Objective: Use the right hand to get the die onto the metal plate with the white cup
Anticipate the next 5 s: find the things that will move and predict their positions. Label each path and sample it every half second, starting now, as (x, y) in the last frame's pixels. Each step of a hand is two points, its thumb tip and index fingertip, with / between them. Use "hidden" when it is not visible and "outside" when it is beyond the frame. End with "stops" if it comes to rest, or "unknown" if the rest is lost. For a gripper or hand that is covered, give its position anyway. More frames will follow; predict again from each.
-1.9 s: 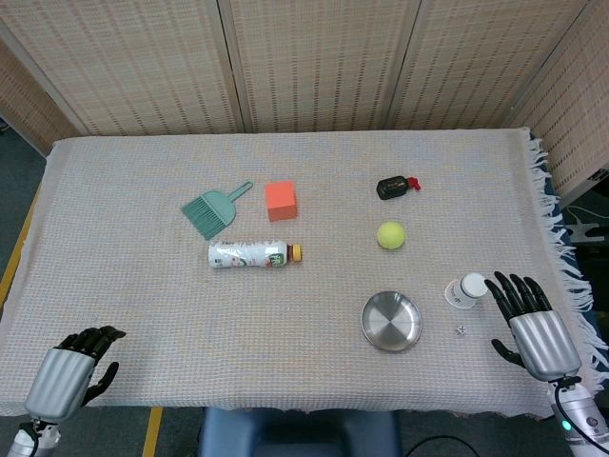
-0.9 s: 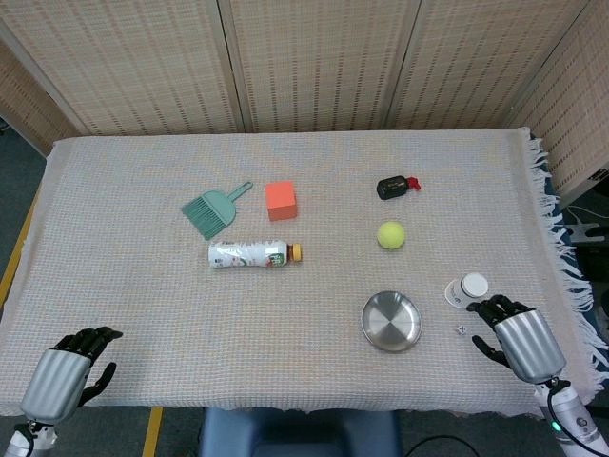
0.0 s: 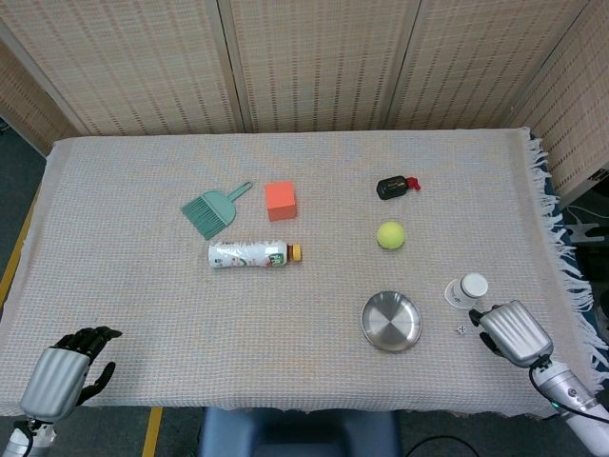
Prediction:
small white die: (462, 330) (462, 330) (462, 330) (462, 330) (462, 330) (460, 330) (458, 330) (455, 330) (432, 322) (392, 323) (376, 316)
right robot hand: (481, 334)/(475, 324) (490, 338)/(481, 324) (491, 341)/(481, 326) (481, 340)/(472, 325) (475, 338)/(466, 324) (469, 338)/(461, 324) (465, 337)/(457, 325) (458, 335)/(453, 324) (433, 328)/(431, 317) (397, 326)/(389, 308) (417, 309)/(399, 275)

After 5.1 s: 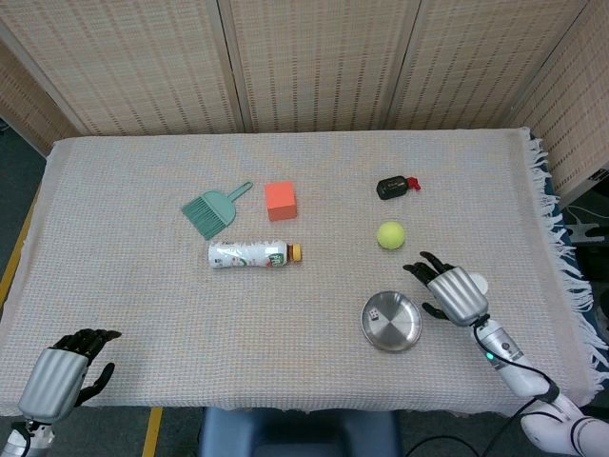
white paper cup: (465, 291) (465, 291) (465, 291) (465, 290) (441, 290) (388, 304) (380, 311) (379, 311) (379, 311) (383, 330) (398, 309)
right robot hand: (423, 305)/(403, 267) (458, 303)/(440, 264) (469, 304)/(454, 271) (465, 300)/(457, 278) (444, 299)/(437, 279) (394, 312)/(384, 291) (383, 319)/(372, 299) (381, 318)/(369, 300) (380, 320)/(367, 303) (384, 339)/(371, 321) (397, 321)/(383, 304)

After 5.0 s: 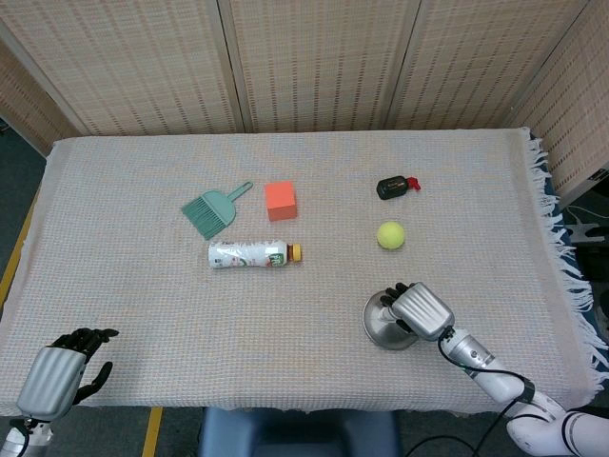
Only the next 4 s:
white paper cup: (398, 309) (384, 324) (403, 305) (391, 319) (403, 307) (402, 305) (424, 292) (461, 288) (462, 288)
right robot hand: (397, 321)/(383, 304) (385, 334)/(374, 316) (400, 316)/(387, 299) (392, 328)/(380, 310) (399, 320)/(386, 302) (401, 315)/(390, 298) (424, 302)/(415, 283) (459, 298)/(453, 278) (460, 297)/(455, 278)

